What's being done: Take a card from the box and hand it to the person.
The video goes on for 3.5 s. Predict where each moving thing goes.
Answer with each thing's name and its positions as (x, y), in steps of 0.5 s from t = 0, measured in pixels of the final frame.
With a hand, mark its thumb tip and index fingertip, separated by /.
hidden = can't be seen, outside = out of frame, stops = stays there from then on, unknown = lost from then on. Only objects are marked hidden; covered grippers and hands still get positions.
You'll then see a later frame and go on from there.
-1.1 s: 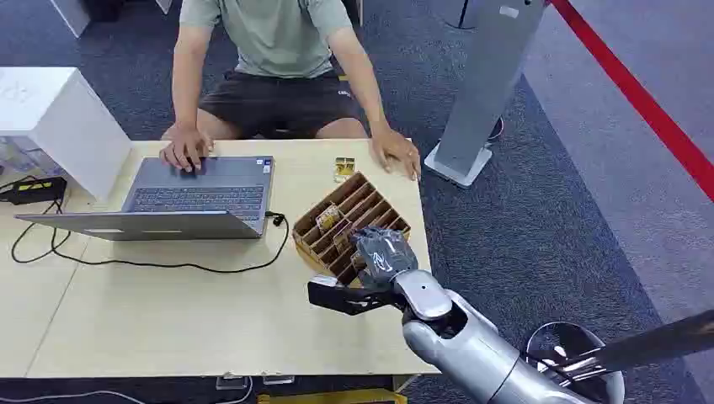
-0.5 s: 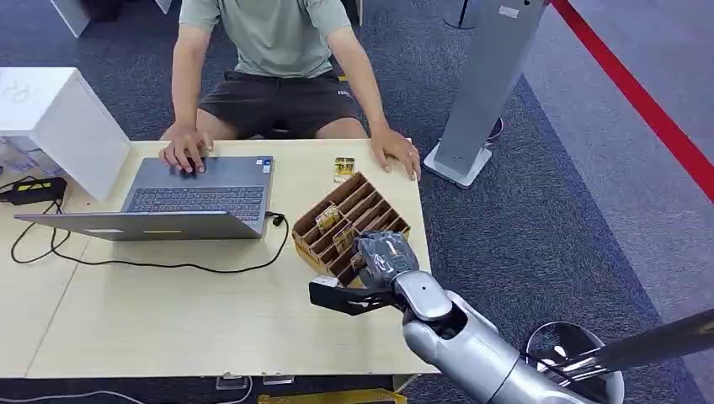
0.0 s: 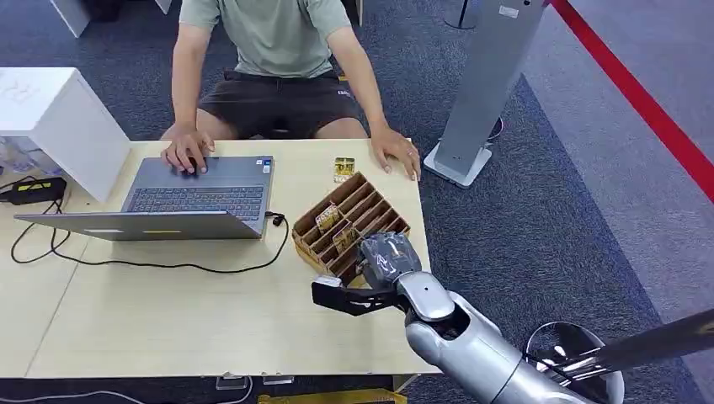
small yellow printed card: (363, 260) hidden hidden hidden (329, 154) (333, 160) hidden (350, 170)
five-fingered robot hand: (361, 266)/(360, 251) (361, 264)/(360, 251) (361, 248)/(359, 234) (351, 206)/(348, 191) (331, 162)/(327, 145) (333, 161)/(330, 146) (342, 154)/(339, 117) (381, 179)/(372, 132)
human hand on the right: (388, 171)/(412, 179) (388, 171)/(412, 179) (388, 170)/(411, 179) (371, 162)/(391, 171) (330, 144)/(341, 152) (326, 142)/(335, 157) (336, 151)/(347, 165) (329, 162)/(342, 178)

